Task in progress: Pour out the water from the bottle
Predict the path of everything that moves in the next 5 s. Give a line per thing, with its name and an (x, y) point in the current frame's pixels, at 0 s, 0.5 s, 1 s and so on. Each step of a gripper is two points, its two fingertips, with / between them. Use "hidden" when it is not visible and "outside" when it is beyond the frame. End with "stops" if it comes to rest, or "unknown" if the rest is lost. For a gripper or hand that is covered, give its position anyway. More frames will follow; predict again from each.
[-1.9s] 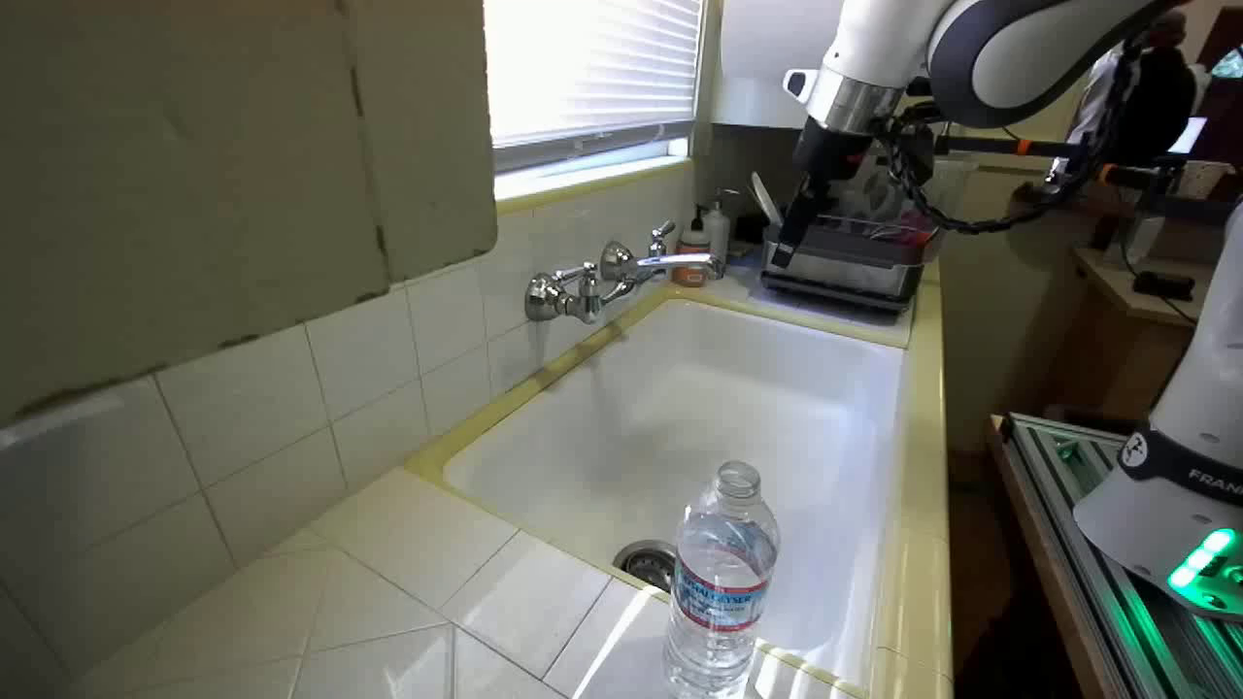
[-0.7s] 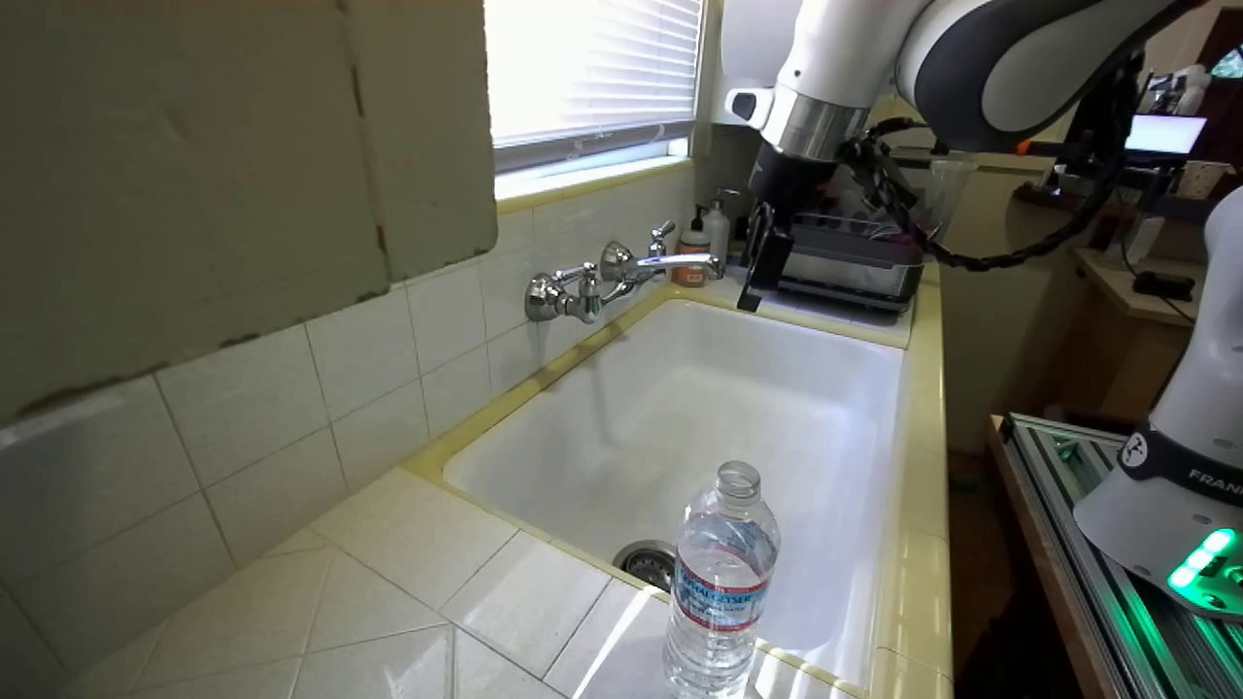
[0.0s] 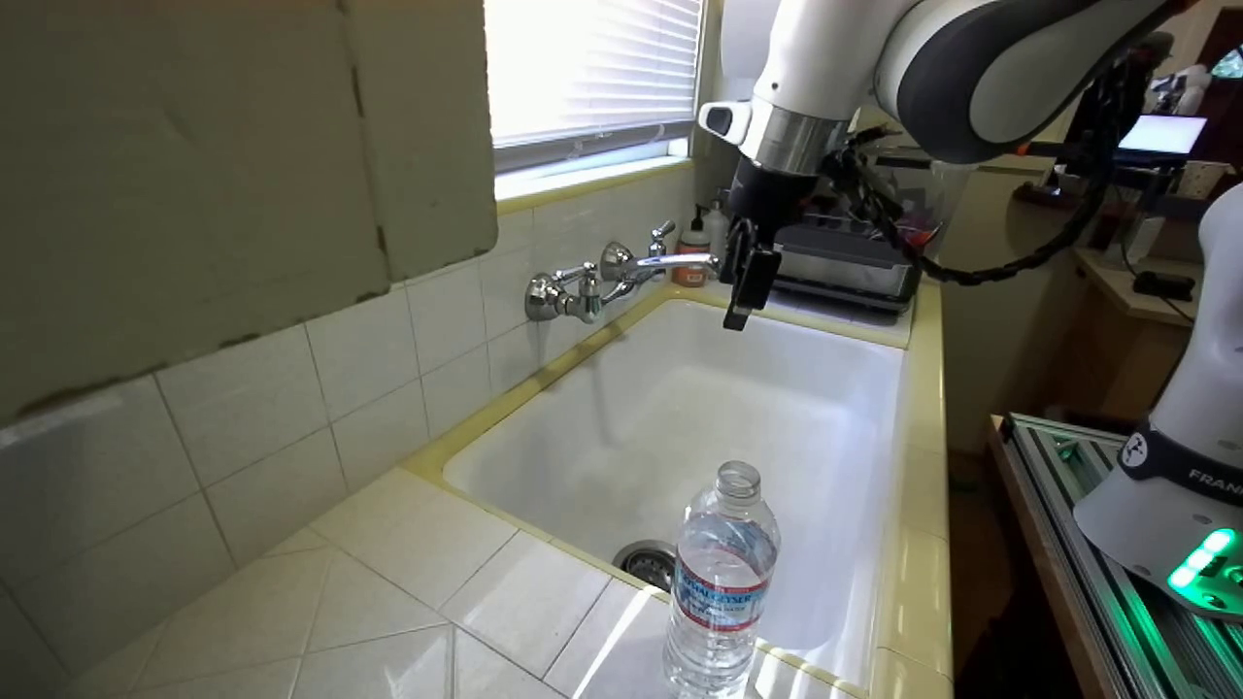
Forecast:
gripper: (726, 283)/(732, 326) (703, 318)/(720, 365) (691, 349)/(715, 399) (706, 384)/(735, 436) (709, 406)/(751, 461) (706, 403)/(747, 458) (706, 415)/(741, 472) (716, 436)/(755, 497) (720, 442)/(774, 502) (723, 450)/(797, 502) (712, 451)/(796, 492)

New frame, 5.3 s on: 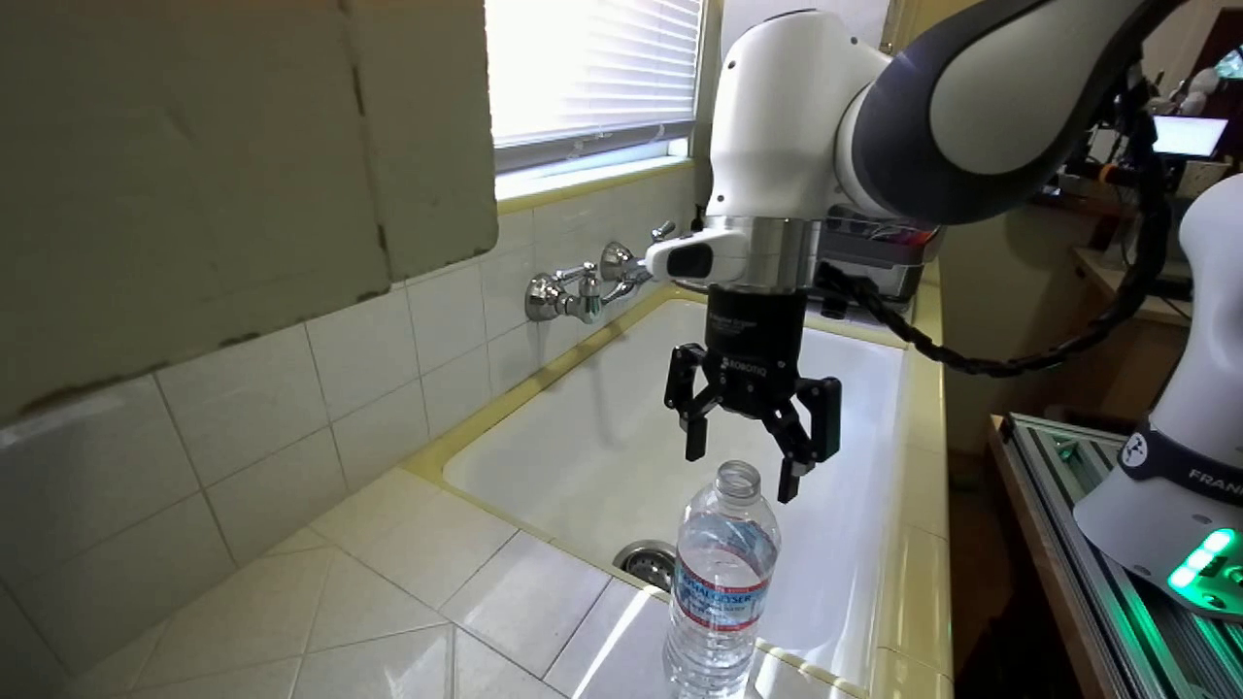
gripper: (698, 459)/(783, 496) (684, 474)/(774, 504) (681, 477)/(776, 505) (675, 484)/(778, 504) (682, 492)/(790, 502) (713, 510)/(822, 505) (731, 526)/(842, 509) (723, 539)/(831, 517) (716, 551)/(824, 525) (716, 558)/(825, 533) (688, 554)/(798, 534)

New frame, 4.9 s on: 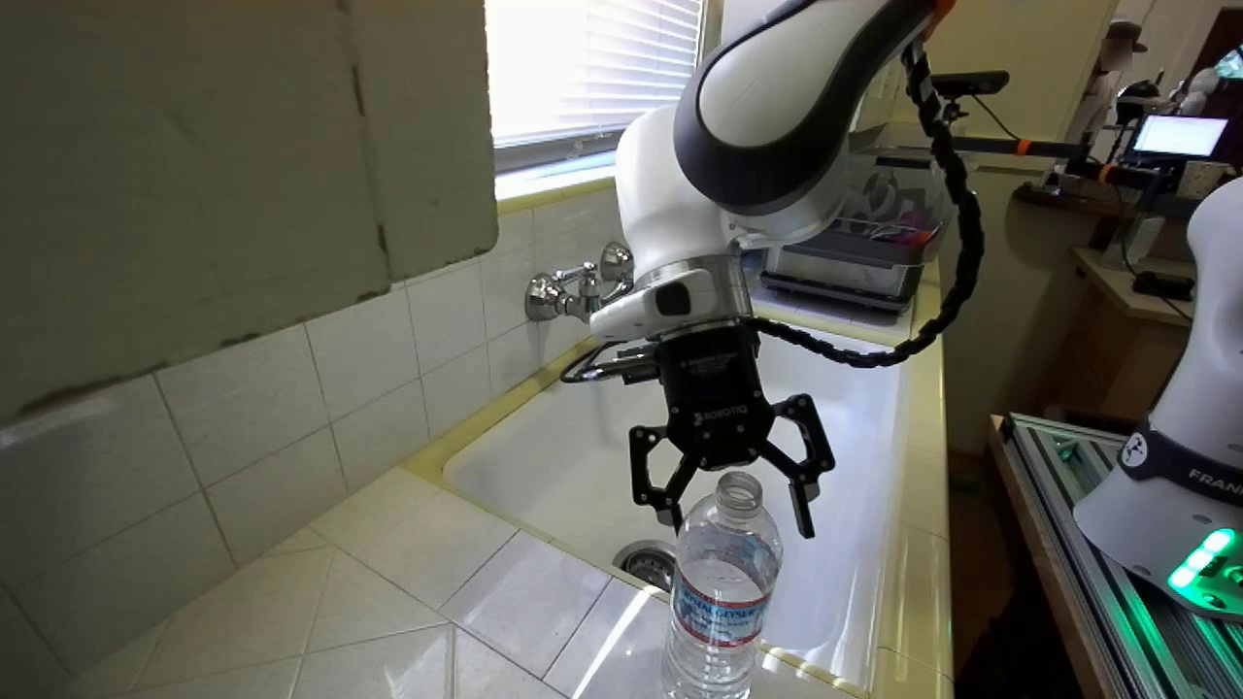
clear plastic water bottle: (723, 598) (723, 598) (723, 598) (711, 605) (707, 610) (707, 610) (707, 610) (707, 610) (707, 610) (692, 621) (683, 628)
gripper: (694, 555)/(804, 534) (657, 557)/(769, 542) (634, 577)/(748, 562) (616, 597)/(732, 581) (615, 610)/(733, 592) (641, 623)/(759, 593) (653, 626)/(769, 589) (642, 634)/(759, 596) (634, 650)/(755, 610) (640, 661)/(739, 627) (667, 661)/(701, 649)

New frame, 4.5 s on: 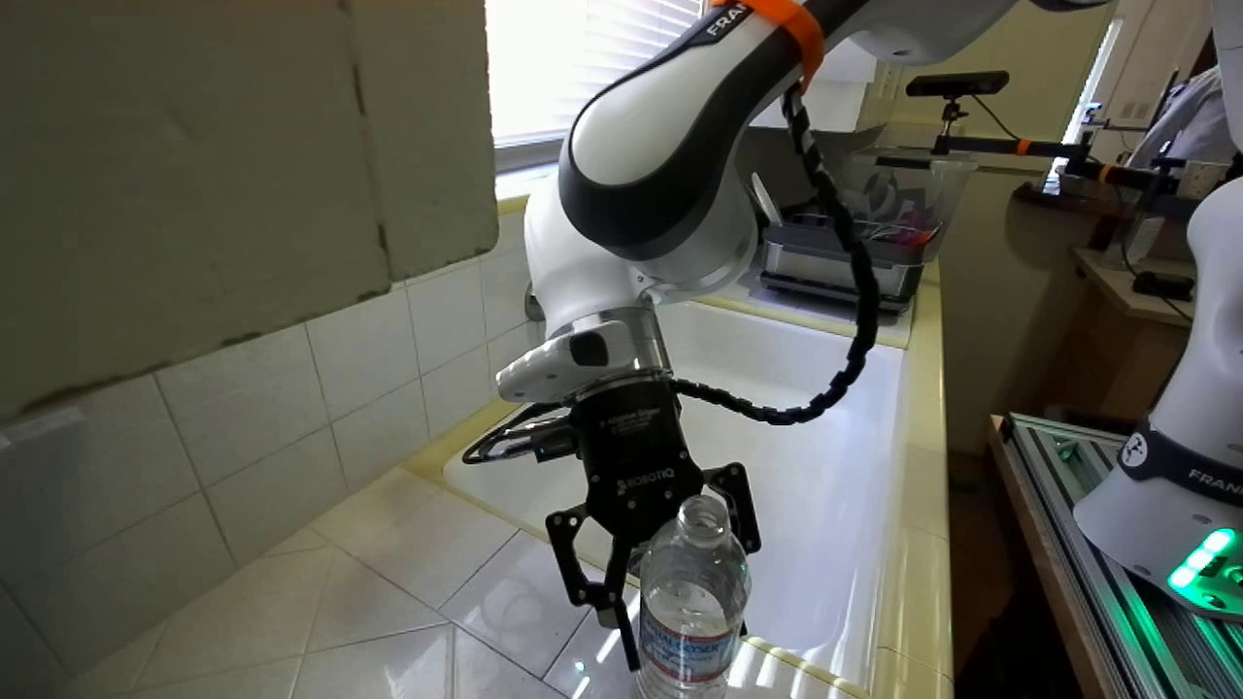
clear plastic water bottle: (691, 621) (682, 628) (675, 631) (673, 614) (679, 579) (689, 539) (686, 493) (713, 449) (745, 404) (767, 358) (781, 319)
gripper: (642, 661)/(737, 629) (669, 660)/(699, 650) (680, 656)/(688, 653) (672, 639)/(680, 637) (681, 601)/(689, 600) (688, 557)/(696, 557) (679, 514)/(686, 515) (697, 469)/(704, 470) (736, 423)/(742, 425) (767, 380)/(773, 383) (773, 335)/(777, 337)

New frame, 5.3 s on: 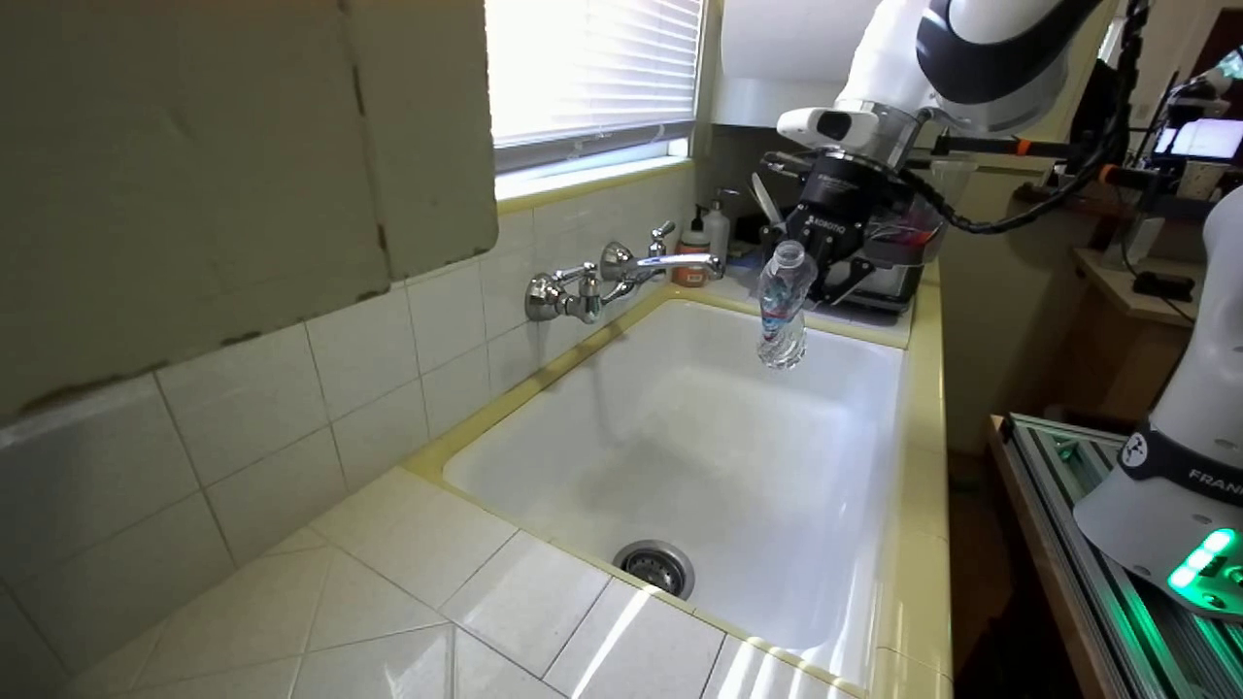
clear plastic water bottle: (785, 305) (812, 299) (825, 291) (826, 292) (827, 278) (831, 263) (839, 249) (843, 236) (841, 226) (841, 220) (844, 209)
gripper: (781, 323)/(786, 325) (812, 314)/(817, 316) (827, 305)/(831, 307) (827, 306)/(831, 308) (827, 288)/(831, 290) (833, 267)/(836, 269) (842, 249)/(846, 250) (848, 232)/(852, 233) (847, 218)/(851, 218) (847, 208)/(851, 209) (852, 197)/(856, 198)

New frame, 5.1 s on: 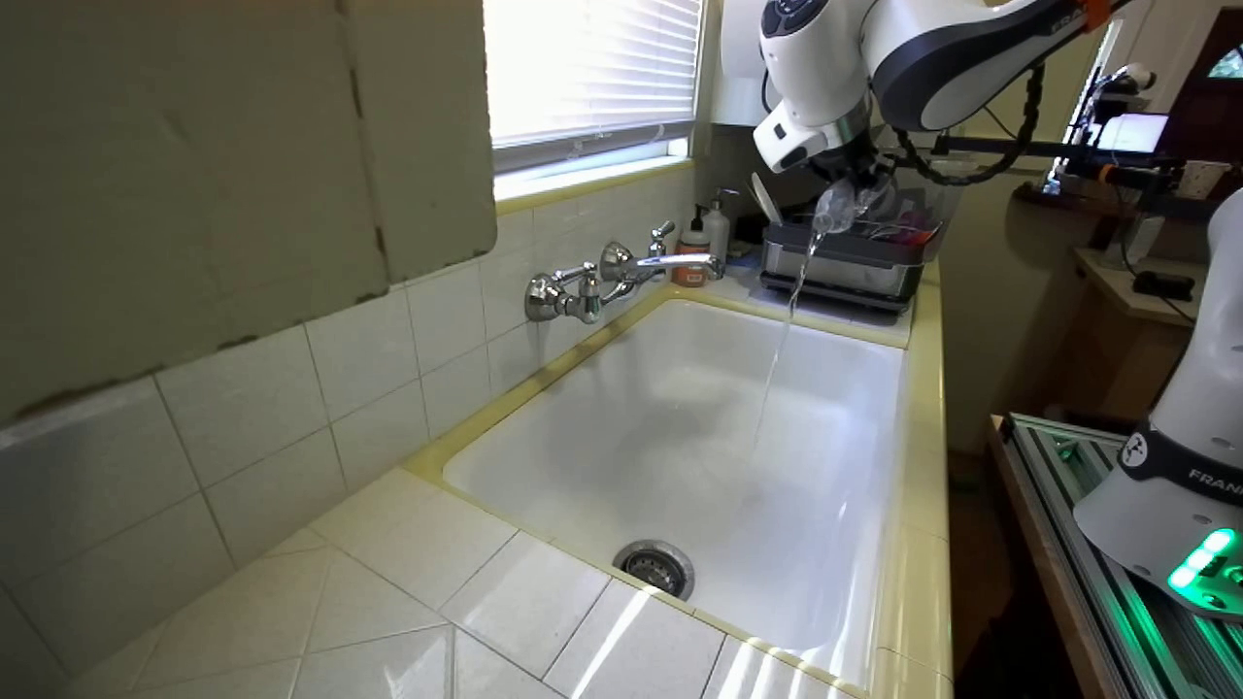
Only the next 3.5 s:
clear plastic water bottle: (845, 206) (850, 179) (854, 168) (857, 159) (858, 156) (842, 192) (826, 224) (813, 228)
gripper: (853, 192)/(857, 192) (862, 161)/(866, 162) (872, 137)/(876, 138) (879, 95)/(883, 95) (876, 126)/(880, 126) (865, 176)/(869, 176) (838, 203)/(842, 204) (824, 211)/(828, 212)

